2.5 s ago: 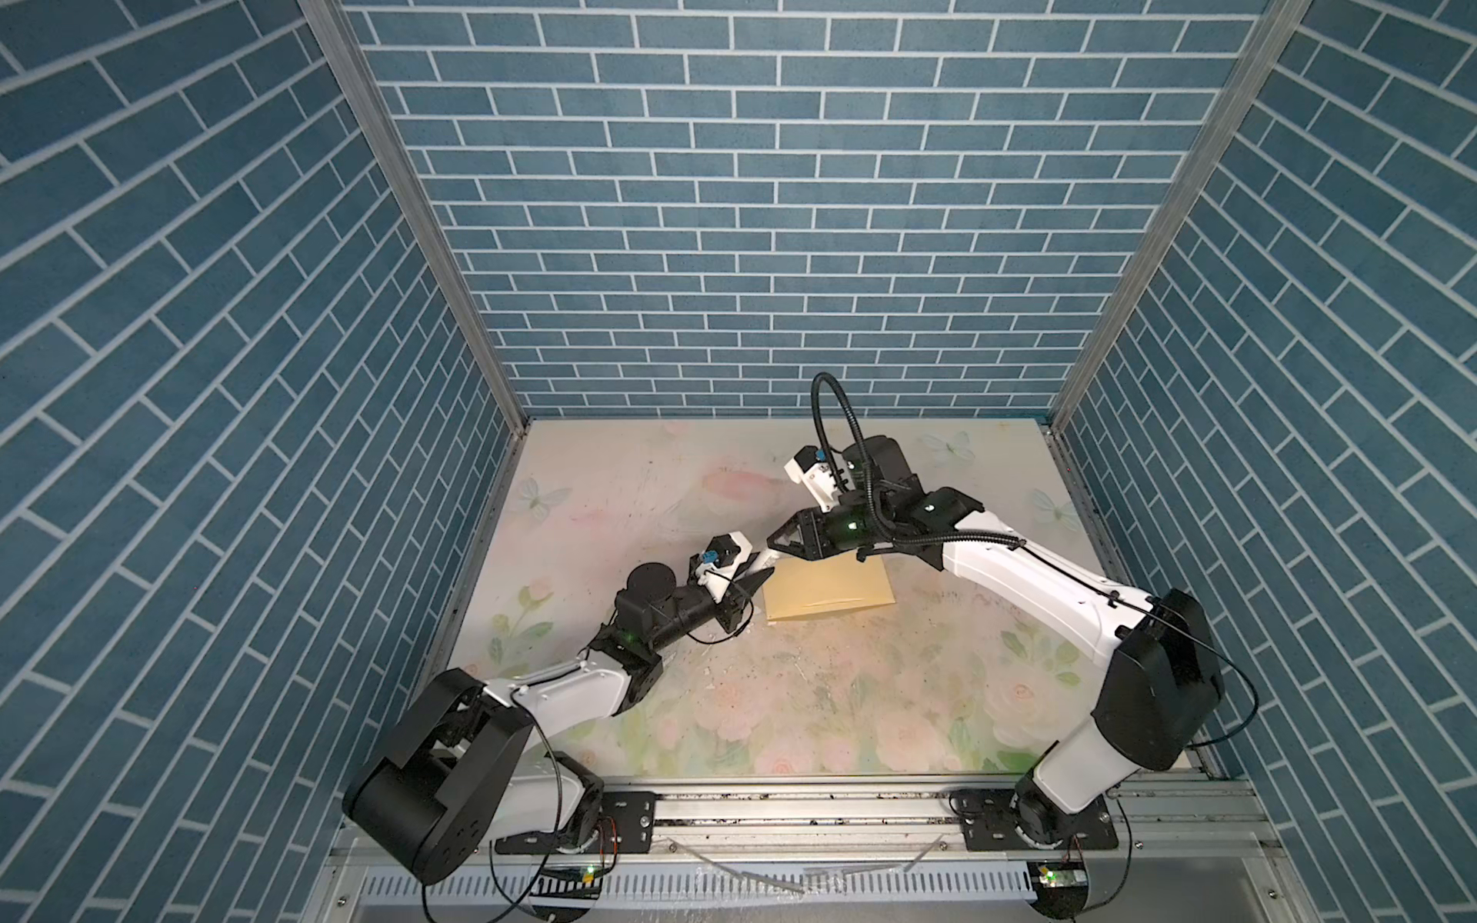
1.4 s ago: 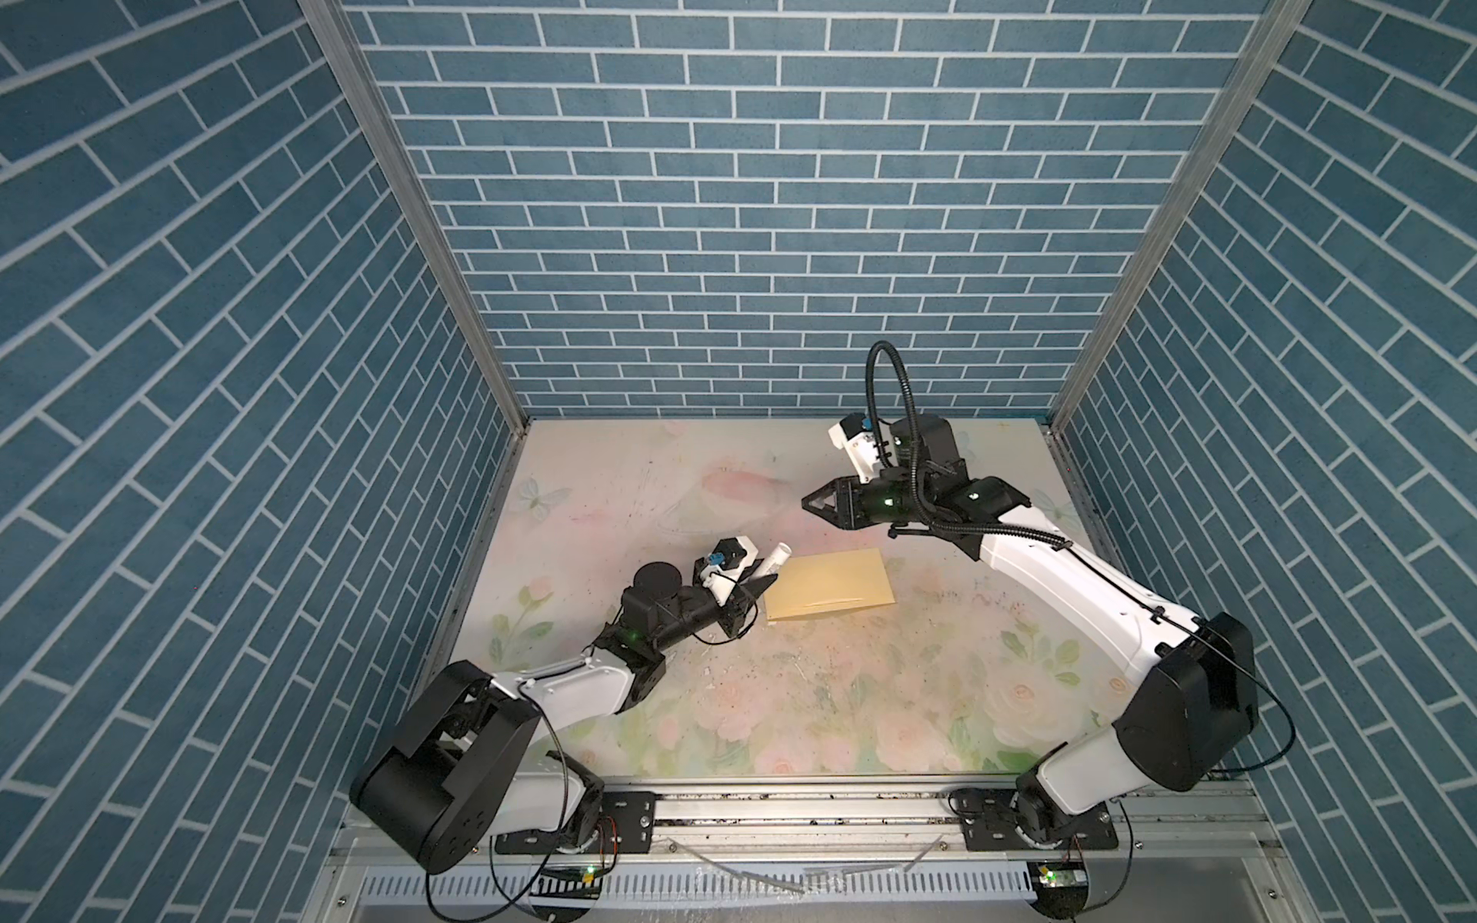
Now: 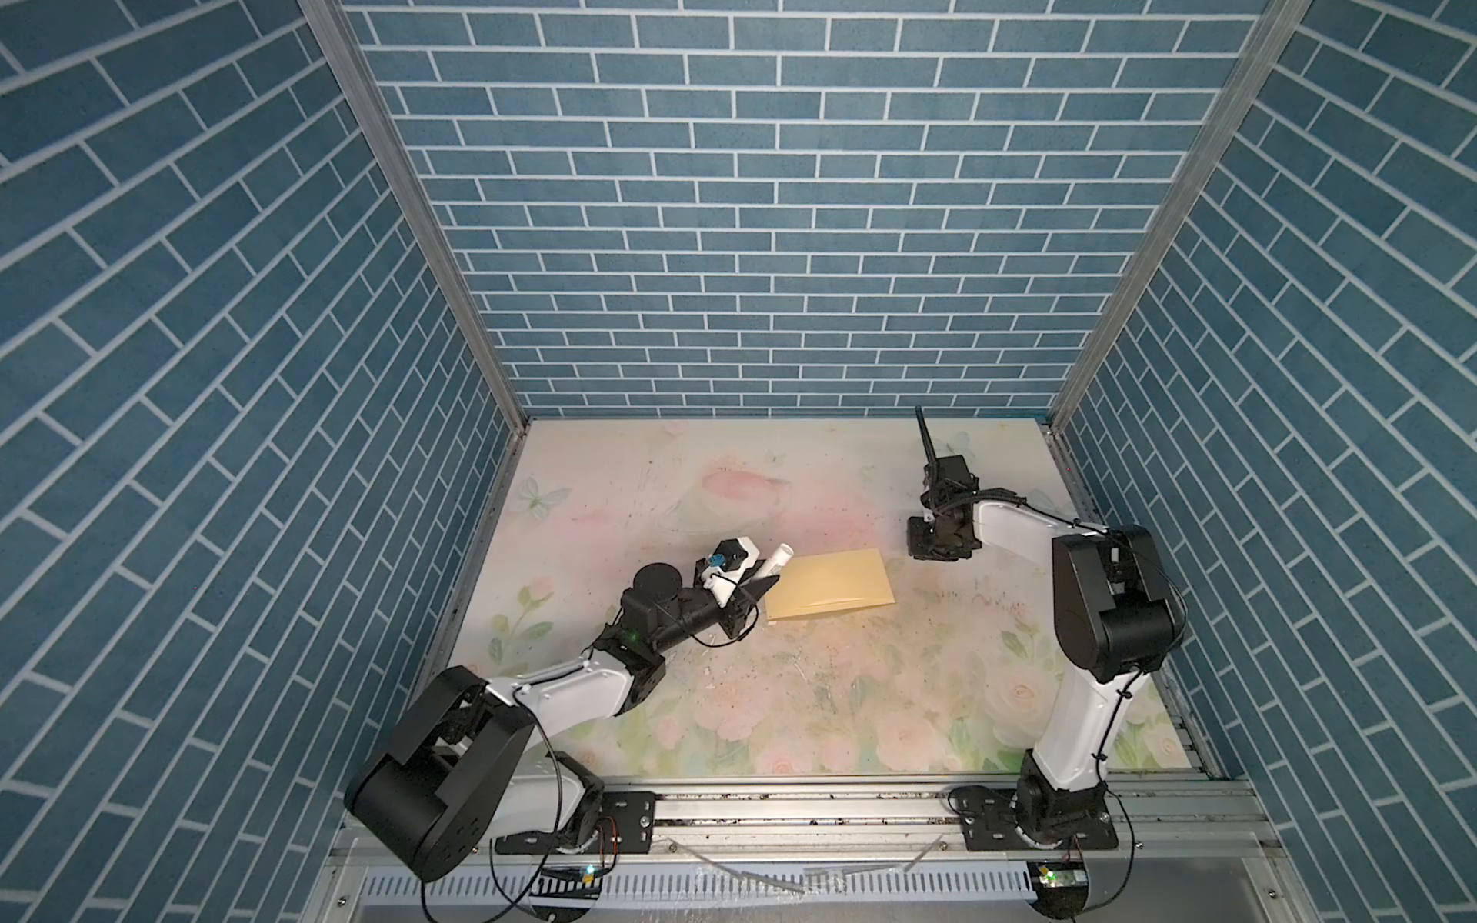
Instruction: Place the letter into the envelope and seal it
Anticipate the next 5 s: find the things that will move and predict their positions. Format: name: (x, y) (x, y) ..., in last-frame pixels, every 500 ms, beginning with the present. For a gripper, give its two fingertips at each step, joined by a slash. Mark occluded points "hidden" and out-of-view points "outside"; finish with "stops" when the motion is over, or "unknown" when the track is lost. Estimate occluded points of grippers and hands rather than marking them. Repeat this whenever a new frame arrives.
white glue stick: (771, 565) (771, 561) (775, 550) (779, 539) (782, 531) (782, 531) (793, 537) (806, 553) (803, 570) stops
robot's left gripper: (768, 565)/(778, 577) (768, 561)/(778, 573) (780, 548)/(792, 558) (781, 537)/(795, 544) (780, 534)/(794, 541) (781, 534)/(794, 541) (778, 540)/(811, 563) (780, 558)/(808, 592) (799, 572)/(816, 595) stops
robot's right gripper: (913, 550)/(928, 551) (909, 551)/(941, 553) (858, 505)/(889, 501) (795, 519)/(819, 505) (774, 536)/(789, 528) (776, 528)/(782, 524) (781, 535)/(788, 529) (800, 555)/(806, 546) (791, 565)/(796, 555) stops

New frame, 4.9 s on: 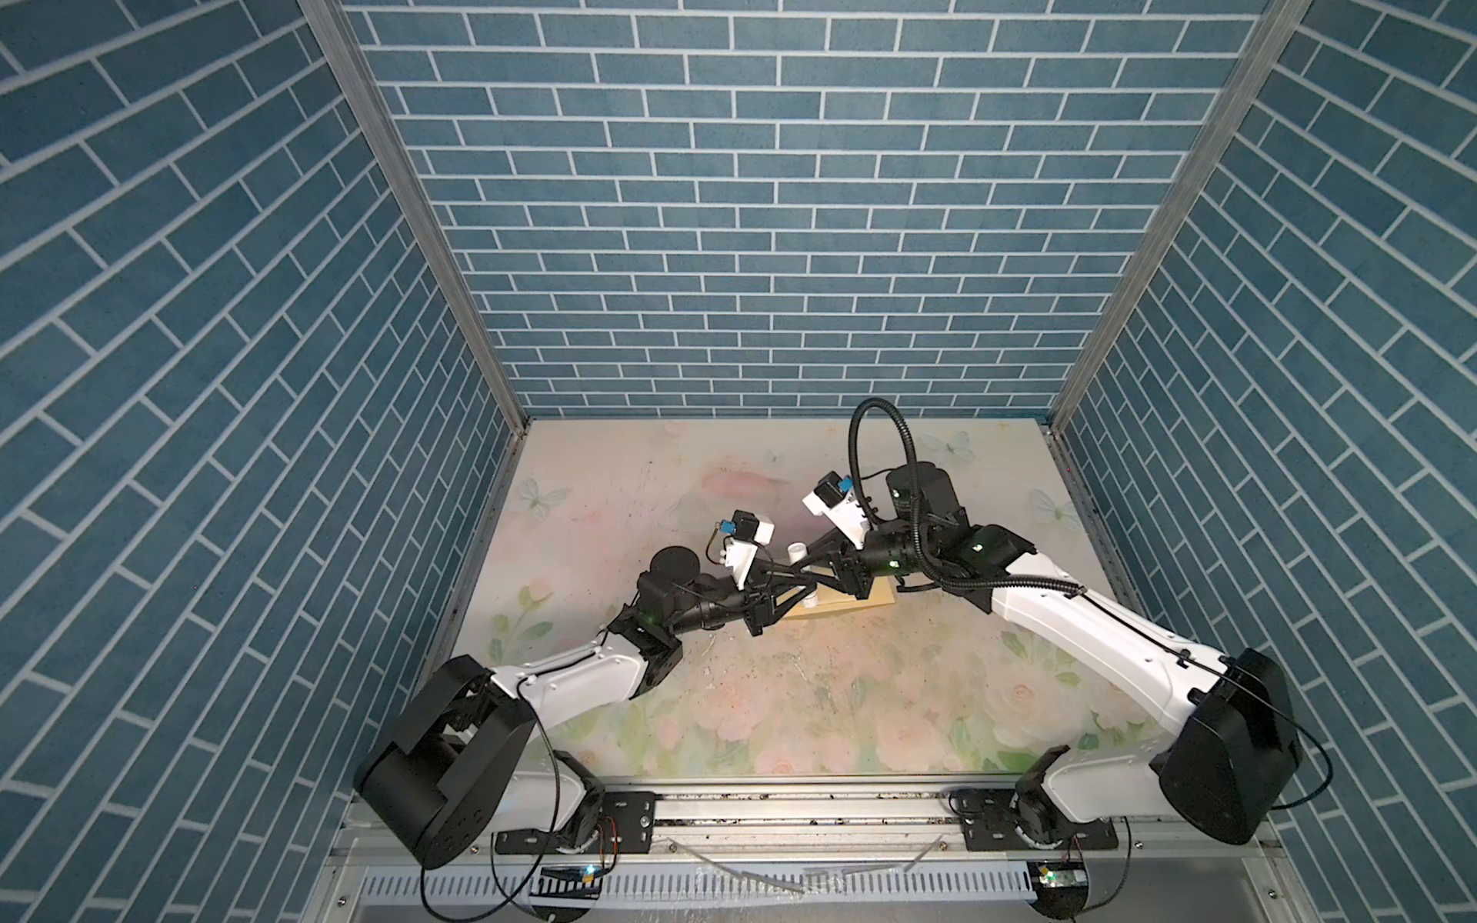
white glue stick: (803, 575) (801, 558) (759, 526) (752, 519) stops
robot's left gripper: (809, 575)/(815, 583) (805, 559)/(812, 566) (763, 525)/(772, 525) stops
robot's right gripper: (792, 570)/(797, 560) (792, 557)/(808, 534) (806, 566)/(832, 534) (771, 555)/(795, 523) (770, 546)/(786, 525) (768, 541)/(779, 526) (768, 540)/(779, 527) (772, 538)/(780, 525) (775, 535)/(776, 528) (787, 552)/(811, 514) (775, 548)/(799, 520)

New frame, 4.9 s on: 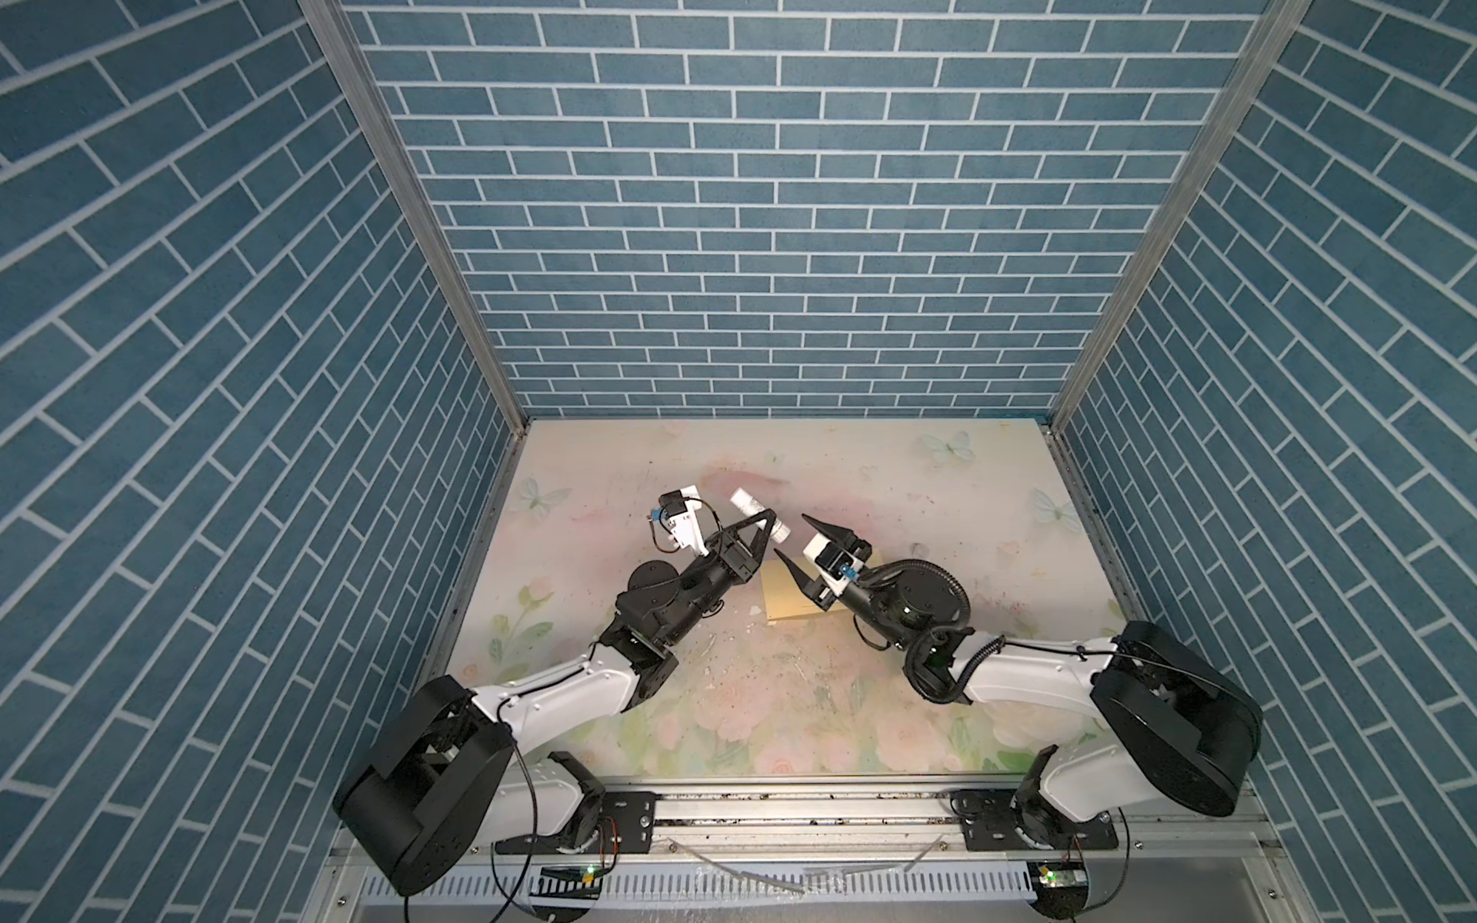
robot's right gripper: (777, 549)/(802, 518) (776, 542)/(794, 522) (777, 536)/(785, 526) (776, 525)/(784, 515) (787, 489)/(789, 487) (783, 552)/(807, 519) (778, 543)/(797, 521) (777, 532)/(789, 520) (780, 524)/(789, 512) (781, 512)/(784, 506) (784, 548)/(810, 511)

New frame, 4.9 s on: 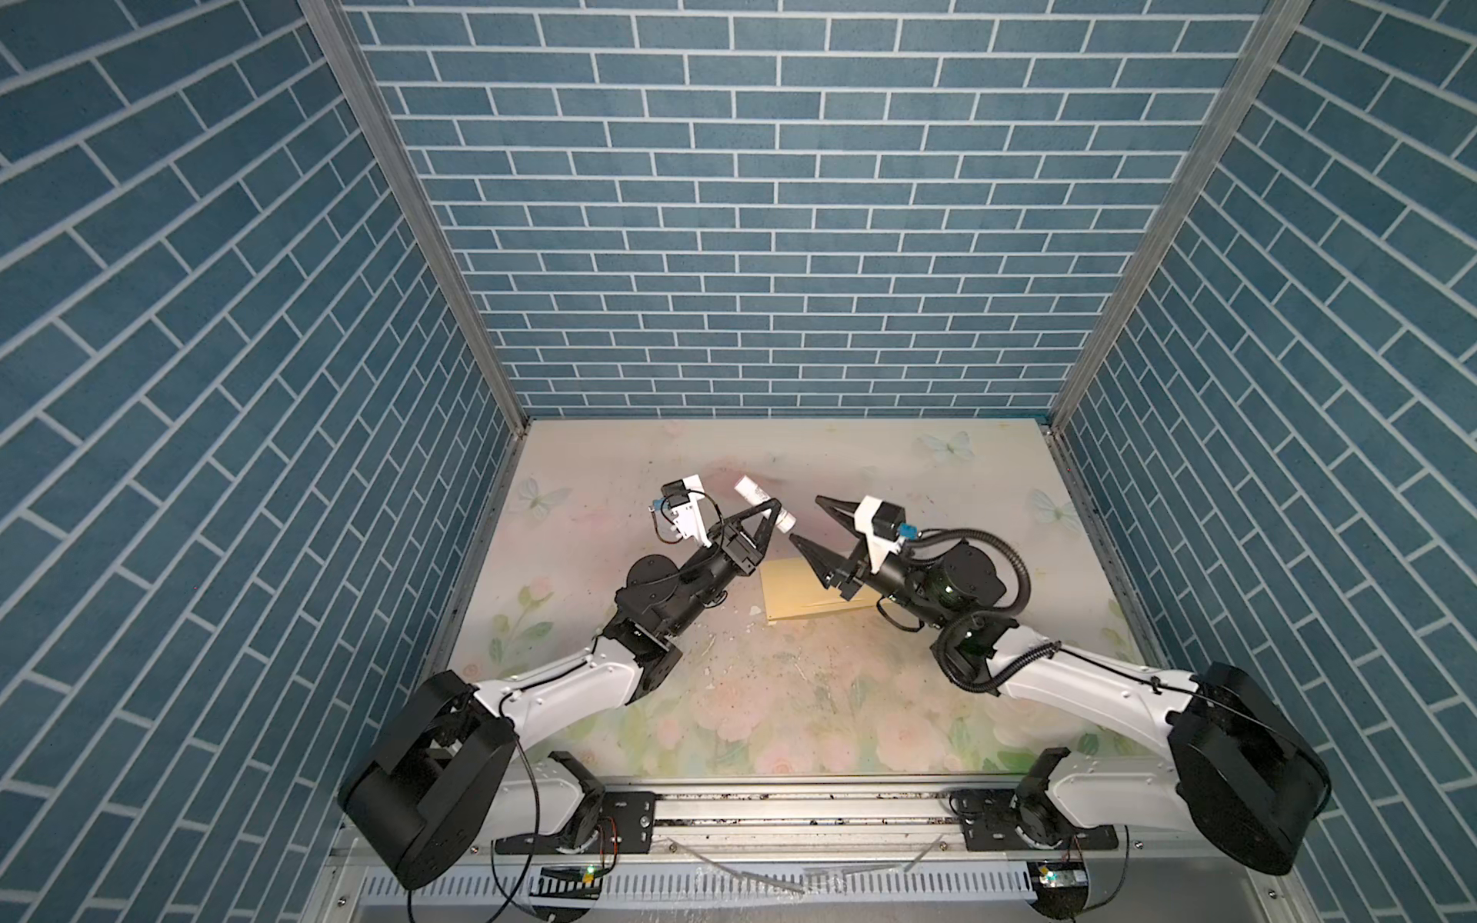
robot's right gripper: (792, 534)/(816, 501) (778, 547)/(801, 521) (778, 531)/(794, 515) (779, 527)/(790, 515) (783, 517)/(788, 510) (786, 511)/(789, 505) (795, 544)/(822, 511) (783, 541)/(803, 517) (782, 526)/(792, 515) stops

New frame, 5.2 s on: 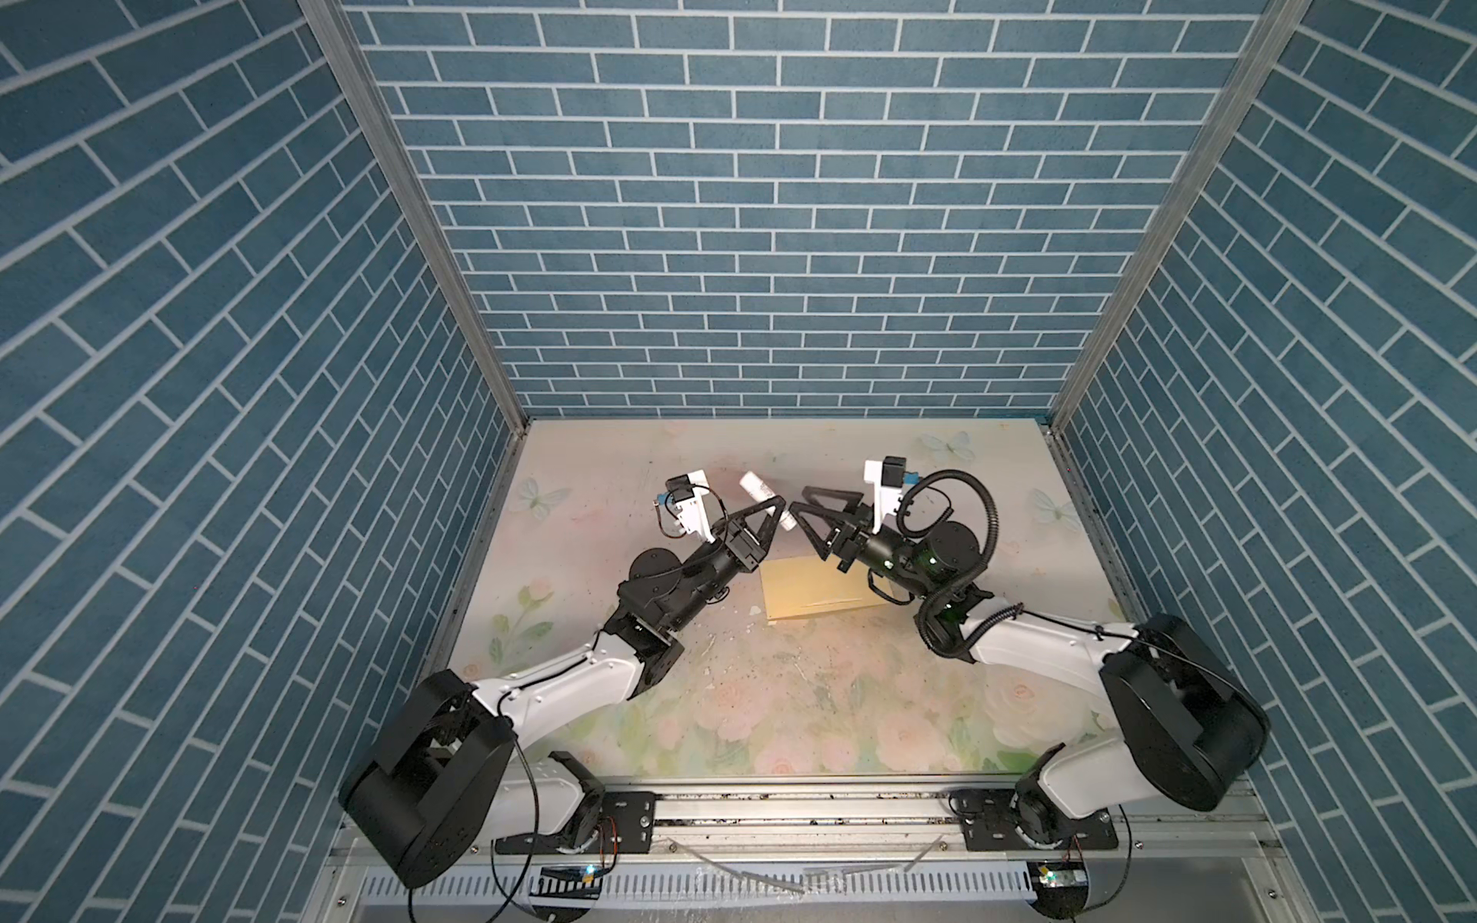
robot's right gripper: (793, 505)/(804, 491) (787, 553)/(822, 510) (781, 544)/(803, 519) (786, 525)/(796, 514) (791, 517)/(798, 509) (798, 505)/(809, 490) (788, 539)/(810, 512) (786, 527)/(800, 512) (788, 517)/(797, 507) (786, 515)/(789, 510) (790, 535)/(818, 498)

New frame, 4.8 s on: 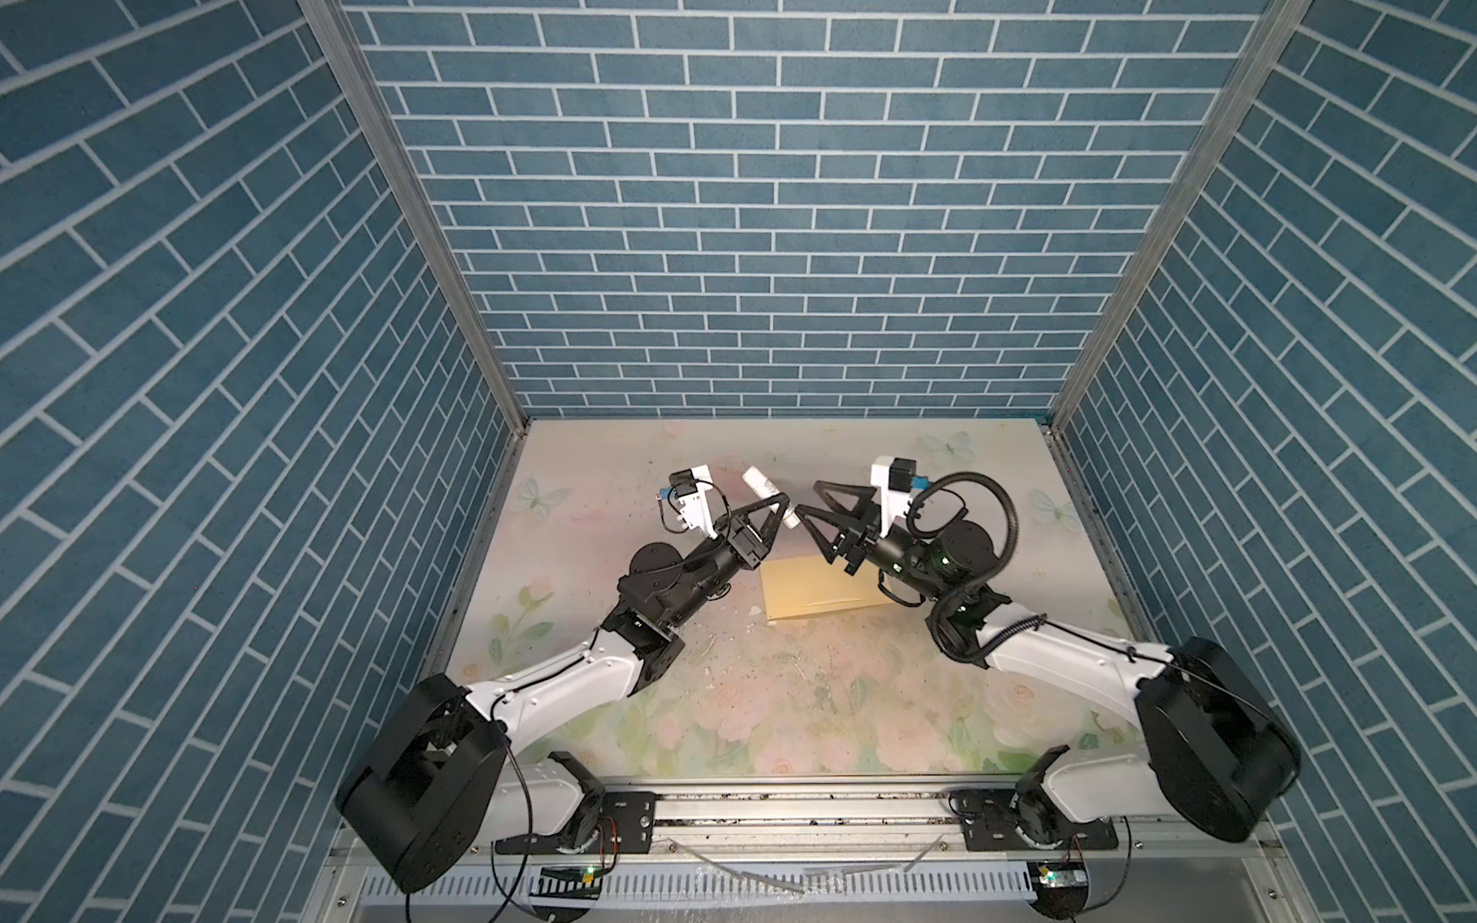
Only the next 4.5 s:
white glue stick: (771, 496) (774, 500) (774, 498) (771, 494) (766, 488) (771, 492) (778, 501) (780, 501) (784, 497) (827, 498)
robot's left gripper: (780, 498)/(786, 497) (784, 503)/(789, 500) (784, 501)/(789, 499) (780, 497)/(785, 494) (775, 491)/(780, 489) (783, 501)/(787, 498) (789, 505)/(792, 500) (792, 506)/(794, 501) (792, 504)/(795, 499) (746, 497)/(781, 515)
robot's right gripper: (797, 509)/(812, 488) (786, 540)/(807, 516) (790, 529)/(804, 514) (790, 520)/(800, 509) (789, 509)/(795, 502) (806, 515)/(826, 491) (783, 541)/(808, 512) (784, 515)/(805, 497) (785, 511)/(797, 500) (831, 503)/(845, 492)

